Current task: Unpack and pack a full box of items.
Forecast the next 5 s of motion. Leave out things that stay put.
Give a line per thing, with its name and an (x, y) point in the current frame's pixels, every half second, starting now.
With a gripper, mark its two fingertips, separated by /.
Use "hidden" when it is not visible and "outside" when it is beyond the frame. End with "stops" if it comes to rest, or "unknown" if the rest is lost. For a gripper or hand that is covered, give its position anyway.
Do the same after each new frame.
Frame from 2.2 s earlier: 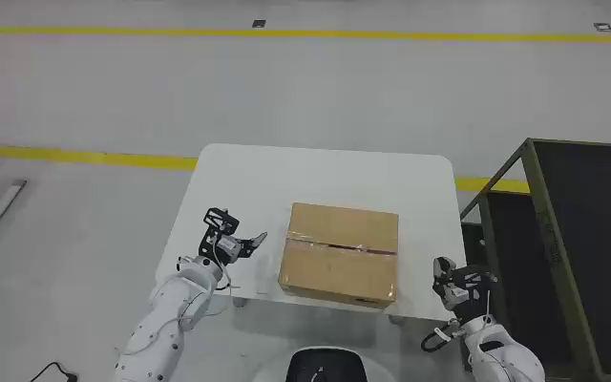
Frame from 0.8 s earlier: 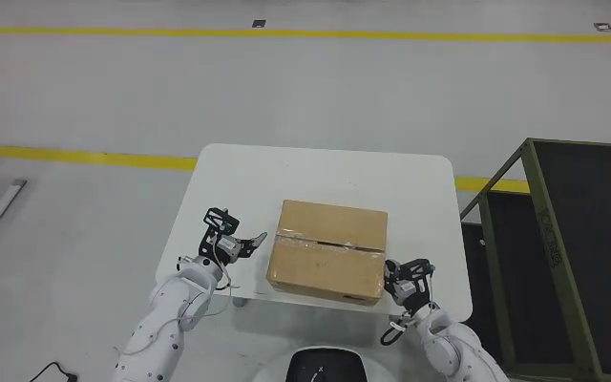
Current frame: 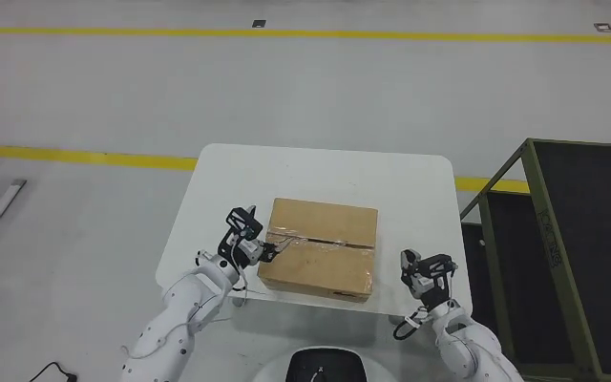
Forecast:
robot's left gripper: (252, 207)/(294, 243) (296, 215)/(332, 261) (303, 219)/(339, 267) (330, 225)/(355, 275) (334, 230)/(345, 259) (335, 234)/(343, 258) (337, 238)/(340, 248) (335, 236)/(335, 236) (342, 233)/(348, 254) (339, 235)/(343, 253) (339, 237)/(344, 261)
robot's right gripper: (400, 252)/(400, 252) (428, 253)/(429, 253) (435, 255)/(436, 255) (441, 256)/(441, 256) (444, 255)/(444, 255) stops

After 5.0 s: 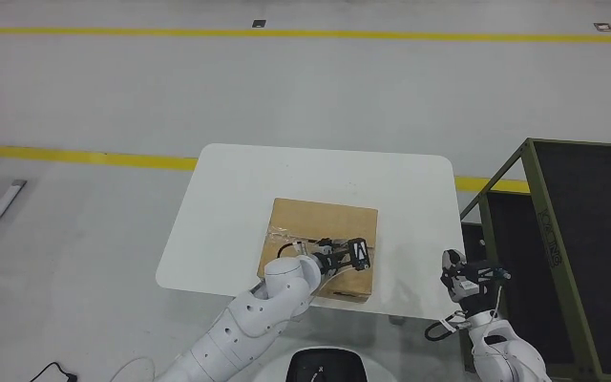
robot's left gripper: (339, 237)/(344, 261) (337, 237)/(342, 261) (339, 244)/(339, 247) (332, 234)/(332, 235) (300, 219)/(300, 220) (252, 208)/(253, 208) (216, 205)/(217, 205) (194, 209)/(195, 210) (170, 196)/(214, 214) (206, 183)/(251, 214) (245, 187)/(285, 226)
robot's right gripper: (443, 251)/(443, 251) (445, 252)/(445, 252) (446, 253)/(447, 253) (445, 253)/(445, 253) (438, 252)/(438, 252) (433, 250)/(433, 250) (431, 250)/(431, 250) (426, 251)/(426, 251) (426, 251)/(426, 251) (427, 248)/(428, 248) (387, 287)/(412, 256)

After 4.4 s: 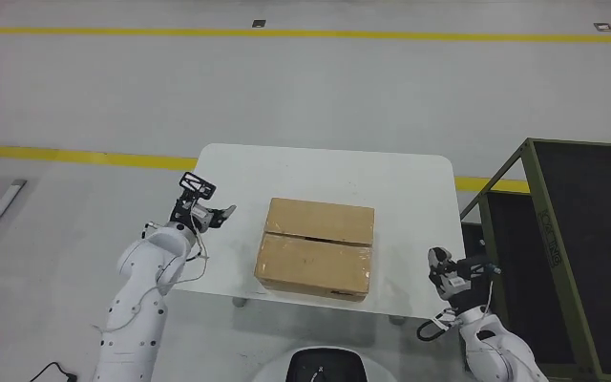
robot's left gripper: (190, 183)/(238, 210) (241, 187)/(281, 225) (246, 188)/(286, 227) (278, 198)/(304, 249) (307, 205)/(319, 256) (309, 200)/(318, 248) (310, 200)/(315, 247) (305, 191)/(311, 235) (303, 174)/(315, 217) (304, 163)/(317, 207) (300, 159)/(314, 202)
robot's right gripper: (428, 249)/(429, 249) (391, 280)/(414, 255) (371, 280)/(396, 251) (388, 259)/(418, 240) (402, 260)/(433, 244) (404, 263)/(437, 247) (403, 264)/(437, 247) (403, 264)/(438, 247) (404, 256)/(439, 239) (382, 241)/(414, 217) (363, 226)/(386, 202)

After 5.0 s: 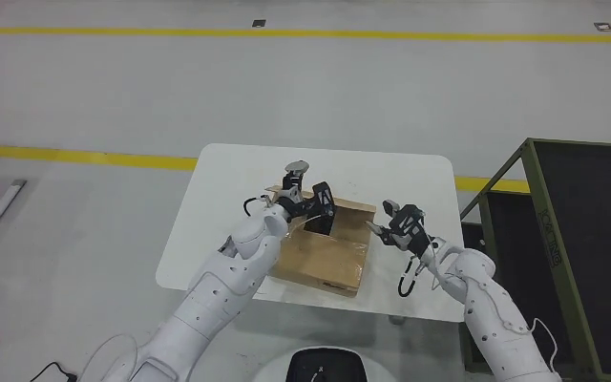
brown cardboard box: (315, 241) (316, 236) (318, 232) stops
robot's left gripper: (300, 159)/(314, 202) (296, 158)/(311, 201) (285, 154)/(307, 197) (283, 163)/(309, 207) (280, 163)/(307, 207) (276, 163)/(306, 206) (269, 163)/(303, 205) (258, 173)/(294, 214) (255, 177)/(292, 217) (255, 177)/(292, 217) (247, 175)/(285, 215)
robot's right gripper: (363, 226)/(386, 202) (362, 213)/(366, 207) (372, 195)/(372, 195) (382, 194)/(382, 194) (383, 197)/(389, 198) (377, 204)/(386, 206) (378, 196)/(396, 191) (371, 247)/(391, 230) (351, 273)/(374, 246) (353, 269)/(375, 243) (353, 267)/(369, 251)

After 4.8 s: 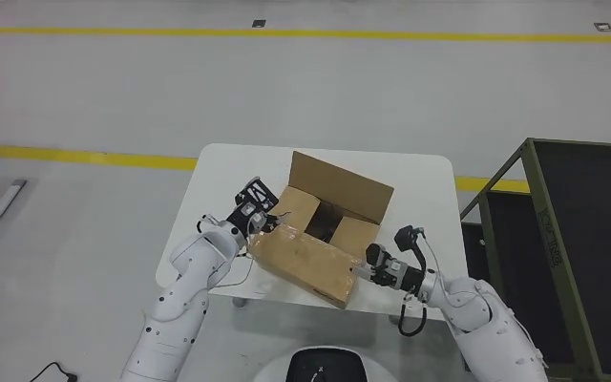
robot's right gripper: (350, 272)/(368, 251) (355, 259)/(367, 249) (345, 262)/(358, 253) (334, 263)/(342, 257) (350, 251)/(351, 251) (358, 248)/(358, 247) (358, 245)/(358, 245) (359, 252)/(359, 251) (355, 280)/(359, 248) (353, 299)/(356, 267) (355, 312)/(356, 282)

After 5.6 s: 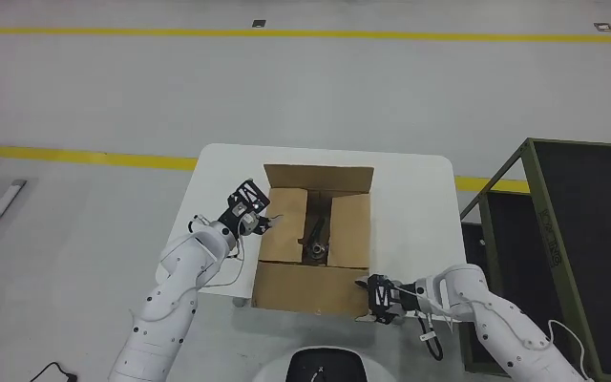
robot's left gripper: (247, 179)/(283, 219) (246, 179)/(283, 220) (246, 179)/(283, 219) (246, 179)/(283, 219) (246, 183)/(282, 223) (274, 191)/(304, 237) (293, 197)/(320, 244) (301, 206)/(327, 252) (287, 208)/(317, 246) stops
robot's right gripper: (358, 325)/(358, 280) (363, 314)/(365, 259) (384, 273)/(388, 254) (362, 286)/(362, 285) (348, 294)/(348, 293) (382, 261)/(385, 253) (390, 264)/(398, 247) (387, 269)/(394, 253) stops

